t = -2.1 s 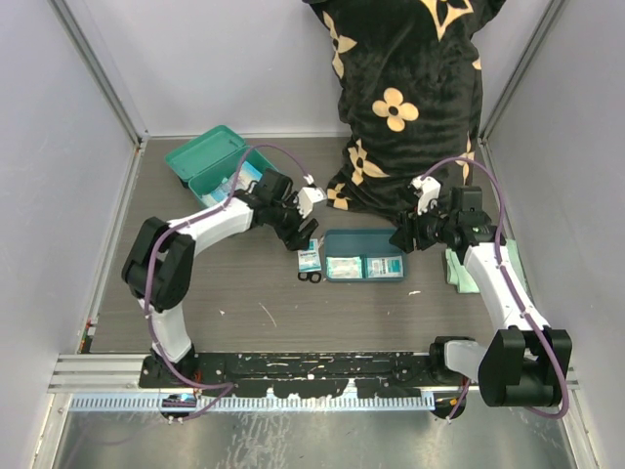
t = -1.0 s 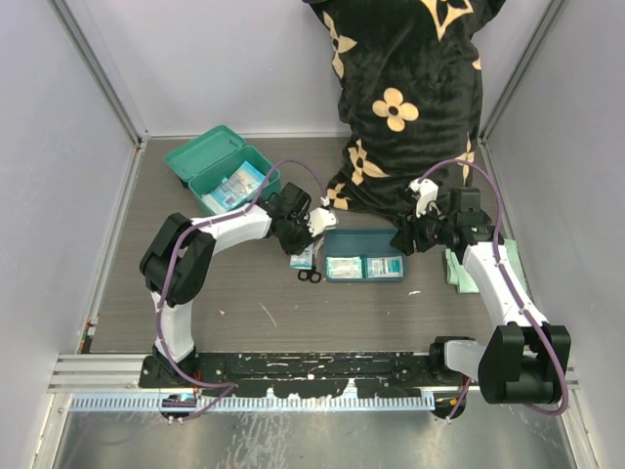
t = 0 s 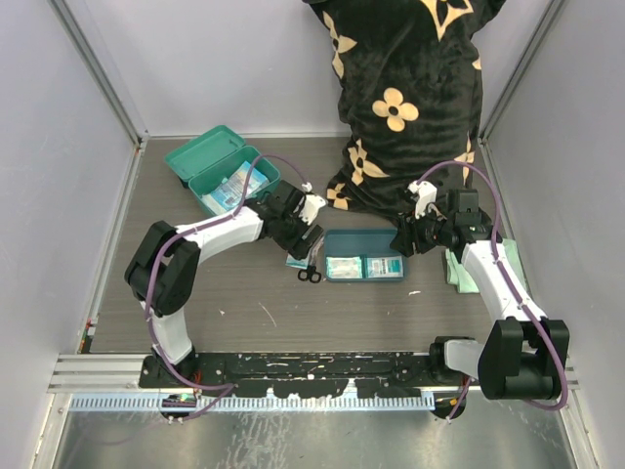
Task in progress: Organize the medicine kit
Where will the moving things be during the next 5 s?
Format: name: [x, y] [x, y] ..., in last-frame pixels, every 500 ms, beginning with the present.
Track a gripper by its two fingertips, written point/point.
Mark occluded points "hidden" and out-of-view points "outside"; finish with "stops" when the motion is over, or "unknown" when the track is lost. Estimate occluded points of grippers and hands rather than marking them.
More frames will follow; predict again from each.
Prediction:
small teal and white packet: [300, 252] [299, 252] [293, 250] [289, 248] [290, 248] [290, 247] [286, 244] [293, 241] [298, 236] stops
left gripper: [301, 259]/[321, 231] [301, 266]/[325, 237] [296, 264]/[318, 233] [294, 263]/[315, 232] [295, 265]/[317, 235] [292, 264]/[313, 235] [288, 261]/[307, 237] [283, 259]/[304, 238] [282, 257]/[303, 234] stops
right gripper: [391, 246]/[408, 256] [391, 247]/[407, 257] [391, 247]/[407, 257] [391, 247]/[407, 257] [391, 247]/[407, 257] [391, 247]/[407, 257] [387, 247]/[405, 256] [366, 245]/[387, 253] [335, 237]/[353, 241] [310, 226]/[321, 229] [307, 227]/[314, 229]

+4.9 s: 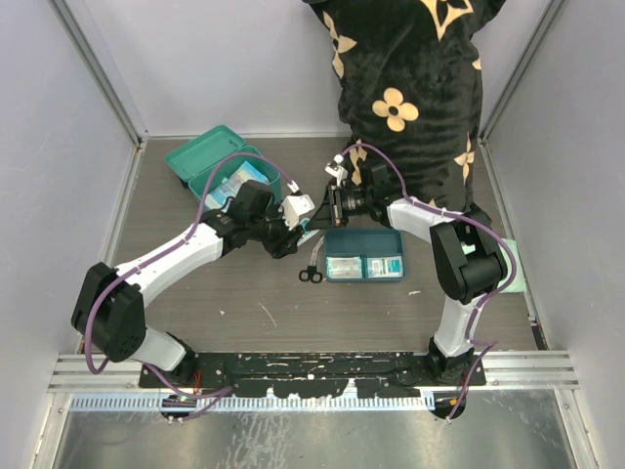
small teal and white packet: [301, 233] [326, 232] [355, 236] [378, 248] [385, 257] [386, 261] stops
left gripper: [282, 256]/[303, 232] [277, 260]/[302, 235] [273, 262]/[301, 236] [270, 259]/[299, 233] stops
right gripper: [307, 227]/[315, 229] [334, 225]/[341, 228] [364, 229]/[369, 233] [384, 241]/[390, 246] [389, 251]/[396, 256] [389, 255]/[396, 260] [389, 256]/[398, 261] [390, 256]/[400, 262] stops

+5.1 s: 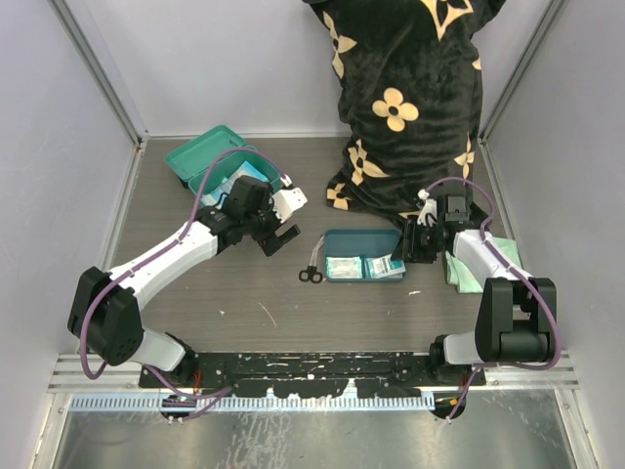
left gripper: [269, 255]/[299, 229] [268, 255]/[299, 229] [268, 255]/[299, 229] [268, 254]/[298, 229] [267, 253]/[297, 228] [269, 255]/[298, 228] [272, 257]/[300, 229] [288, 260]/[313, 232] [305, 261]/[327, 235] [310, 260]/[333, 236] [313, 259]/[337, 236]
right gripper: [391, 258]/[403, 262] [389, 259]/[402, 261] [386, 262]/[401, 262] [384, 263]/[400, 262] [372, 270]/[391, 265] [371, 264]/[391, 259] [370, 258]/[391, 253] [378, 247]/[396, 249] [386, 242]/[402, 251] stops

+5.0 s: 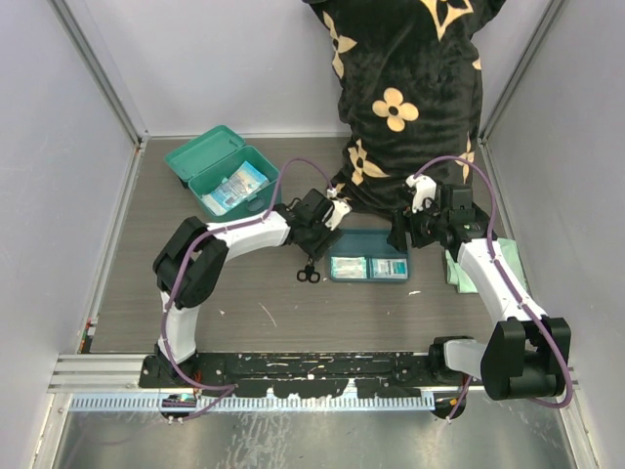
black-handled scissors: [310, 263] [304, 261] [296, 259] [290, 257] [285, 256] stops
blue divided tray: [369, 256] [369, 256] [369, 256] [369, 256] [369, 256] [369, 256] [369, 256] [368, 259] [366, 268] stops
left gripper: [313, 259]/[337, 236] [308, 255]/[328, 236] [302, 253]/[317, 238] [296, 253]/[309, 242] [291, 254]/[301, 245] [288, 255]/[296, 247] [285, 256]/[301, 241] [285, 259]/[309, 235] [286, 261]/[311, 239] [286, 259]/[309, 240] [285, 256]/[302, 243]
right gripper: [388, 241]/[403, 251] [388, 241]/[404, 252] [389, 241]/[404, 252] [391, 242]/[405, 252] [395, 243]/[407, 252] [400, 250]/[409, 256] [404, 259]/[412, 262] [404, 261]/[412, 263] stops

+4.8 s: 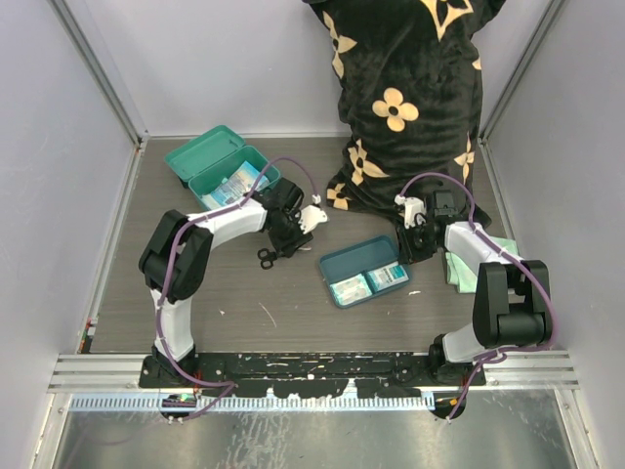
small teal and white packet: [388, 276] [388, 276] [388, 276] [386, 276] [378, 275] [376, 275] [374, 276] [371, 269] stops
black-handled scissors: [280, 255] [280, 255] [278, 250] [275, 245] [278, 245] [278, 240] [283, 236] [309, 239] [331, 247] [340, 253] [339, 252]
blue divided tray: [365, 272] [365, 272] [365, 272] [363, 272] [356, 273] [353, 273] [351, 272] [350, 264] stops
left gripper: [285, 257]/[305, 241] [286, 255]/[297, 245] [284, 249]/[290, 243] [281, 244]/[287, 239] [283, 243]/[289, 237] [283, 238]/[289, 233] [288, 234]/[294, 228] [314, 237]/[320, 231] [335, 245]/[341, 239] [345, 252]/[350, 246] [343, 250]/[349, 244]
right gripper: [400, 261]/[407, 263] [400, 261]/[407, 263] [400, 261]/[407, 263] [398, 258]/[404, 260] [389, 253]/[397, 254] [386, 256]/[394, 257] [386, 262]/[394, 263] [384, 258]/[393, 259] [398, 245]/[409, 248] [405, 242]/[418, 245] [404, 243]/[417, 246]

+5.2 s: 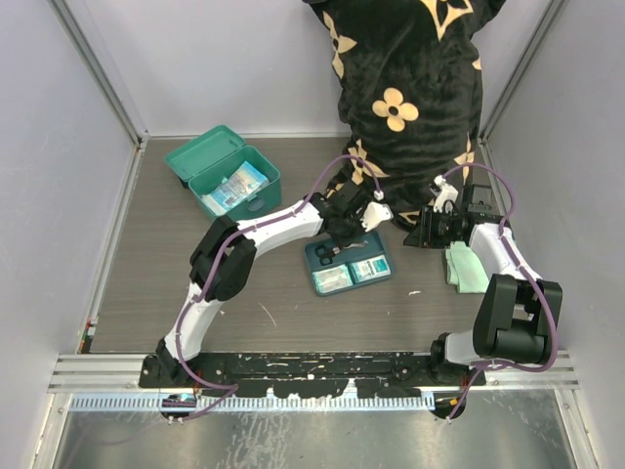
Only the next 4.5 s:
green medicine box: [225, 176] [225, 176] [225, 176] [225, 176] [225, 176] [228, 178] [254, 185] [269, 190] [270, 194] [272, 198]
left gripper: [342, 249]/[349, 243] [334, 254]/[358, 239] [304, 240]/[333, 218] [250, 214]/[272, 184] [230, 217]/[249, 194] [229, 218]/[236, 210] [235, 224]/[243, 219] [243, 230]/[251, 227] [247, 236]/[255, 233] [250, 242]/[257, 239]
right gripper: [403, 243]/[417, 246] [402, 244]/[417, 247] [399, 247]/[416, 251] [396, 249]/[414, 252] [396, 249]/[414, 253] [396, 250]/[413, 253] [389, 254]/[406, 257] [386, 259]/[400, 261] [386, 258]/[395, 259] [387, 258]/[394, 259]

